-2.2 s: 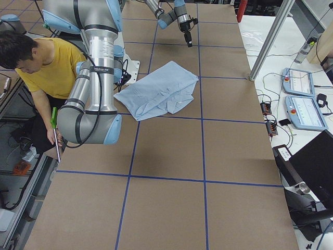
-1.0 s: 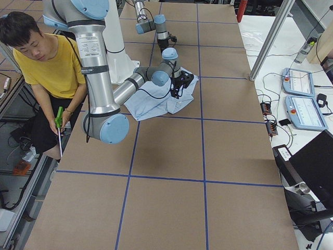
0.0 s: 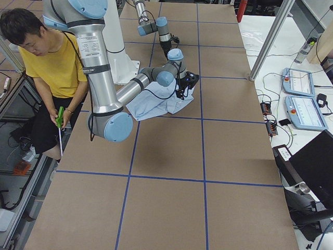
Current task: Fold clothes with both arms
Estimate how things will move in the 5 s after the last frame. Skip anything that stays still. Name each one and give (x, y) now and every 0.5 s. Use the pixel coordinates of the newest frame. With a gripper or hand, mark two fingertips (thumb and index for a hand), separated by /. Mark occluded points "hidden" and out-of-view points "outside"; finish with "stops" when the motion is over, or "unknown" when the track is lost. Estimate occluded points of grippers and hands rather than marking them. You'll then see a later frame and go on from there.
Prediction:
light blue shirt: (161, 91) (167, 88) (173, 86) (178, 84) (183, 81) (187, 78) stops
hand on the left: (57, 117)/(57, 126) (56, 116)/(55, 124) (54, 116)/(52, 123) (53, 116)/(51, 122) (53, 116)/(52, 123) (54, 117)/(52, 124) (53, 117)/(51, 124) (52, 117)/(50, 124) (53, 117)/(50, 124) (54, 118)/(52, 124) (55, 118)/(54, 125)
robot's left gripper: (169, 63)/(171, 65) (171, 64)/(171, 64) (182, 60)/(182, 60) (208, 58)/(208, 58) (218, 58)/(219, 58) (214, 54)/(217, 56) (211, 51)/(213, 53) stops
robot's right gripper: (190, 90)/(183, 99) (191, 87)/(185, 96) (192, 85)/(186, 95) (192, 86)/(185, 96) (191, 84)/(185, 94) (182, 78)/(177, 88) (169, 74)/(169, 83) (163, 75)/(167, 81) (157, 75)/(162, 81) (155, 77)/(161, 83) (157, 80)/(163, 85)

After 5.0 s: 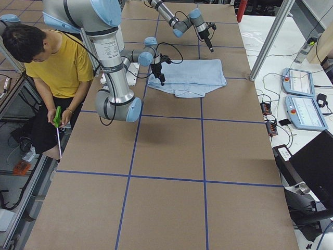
robot's left gripper: (211, 50)/(212, 52) (211, 50)/(212, 52) (211, 50)/(212, 52) (211, 49)/(212, 51) (210, 49)/(211, 51) (208, 49)/(209, 51) (207, 49)/(208, 51) (207, 49)/(208, 51) (206, 49)/(208, 51) (205, 48)/(207, 50) (190, 48)/(192, 48)
robot's right gripper: (157, 80)/(163, 85) (158, 88)/(164, 93) (156, 92)/(161, 97) (161, 82)/(161, 90) (160, 75)/(154, 84) (158, 75)/(149, 82) (156, 77)/(146, 83) (157, 79)/(148, 84) (157, 80)/(149, 85) (155, 82)/(154, 82) (154, 81)/(154, 82)

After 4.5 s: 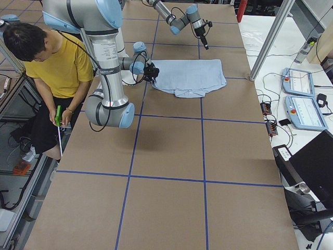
light blue shirt: (188, 77) (188, 77) (188, 77) (188, 77) (188, 77) (188, 77) (188, 77) (188, 77) (190, 76) (195, 77) (199, 78)
hand on the left: (55, 119)/(56, 126) (56, 119)/(57, 126) (56, 119)/(57, 126) (57, 119)/(58, 126) (57, 119)/(58, 126) (58, 119)/(59, 126) (58, 119)/(59, 127) (58, 119)/(59, 127) (58, 119)/(59, 126) (59, 115)/(58, 126) (60, 114)/(56, 125)
robot's left gripper: (206, 48)/(207, 50) (193, 47)/(194, 48) (164, 49)/(167, 49) (152, 56)/(156, 56) (151, 60)/(154, 61) (152, 61)/(155, 62) (153, 61)/(155, 62) (154, 62)/(154, 62) (155, 58)/(155, 58) (181, 53)/(181, 53) (201, 52)/(201, 52)
robot's right gripper: (155, 82)/(154, 83) (154, 81)/(154, 82) (154, 81)/(154, 82) (154, 81)/(154, 81) (154, 81)/(154, 81) (154, 81)/(154, 81) (154, 81)/(154, 81) (154, 81)/(154, 81) (156, 74)/(156, 74) (170, 72)/(170, 72) (197, 75)/(197, 75)

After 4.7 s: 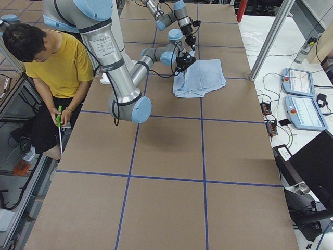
light blue shirt: (198, 78) (200, 78) (203, 78) stops
robot's left gripper: (192, 51)/(192, 51) (206, 53)/(206, 53) (212, 56)/(212, 56) (217, 55)/(217, 55) (218, 54)/(218, 54) (217, 54)/(219, 55) (217, 50)/(221, 52) (217, 41)/(217, 44) (213, 23)/(211, 26) (213, 4)/(209, 9) outside
robot's right gripper: (184, 73)/(183, 73) (207, 77)/(207, 77) (216, 76)/(216, 76) (218, 77)/(218, 78) (220, 78)/(219, 78) (222, 76)/(219, 79) (232, 69)/(225, 78) (238, 81)/(233, 91) (243, 108)/(242, 121) (234, 139)/(236, 156) (223, 153)/(226, 172)

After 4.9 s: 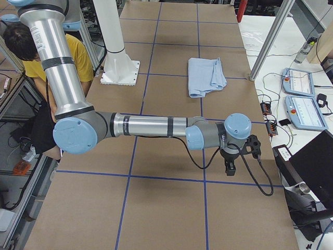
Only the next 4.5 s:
robot's right gripper: (225, 151)/(228, 170) (220, 153)/(224, 171) (202, 159)/(206, 178) (191, 152)/(194, 170) (187, 150)/(190, 168) (186, 155)/(188, 173) (189, 156)/(192, 174) stops

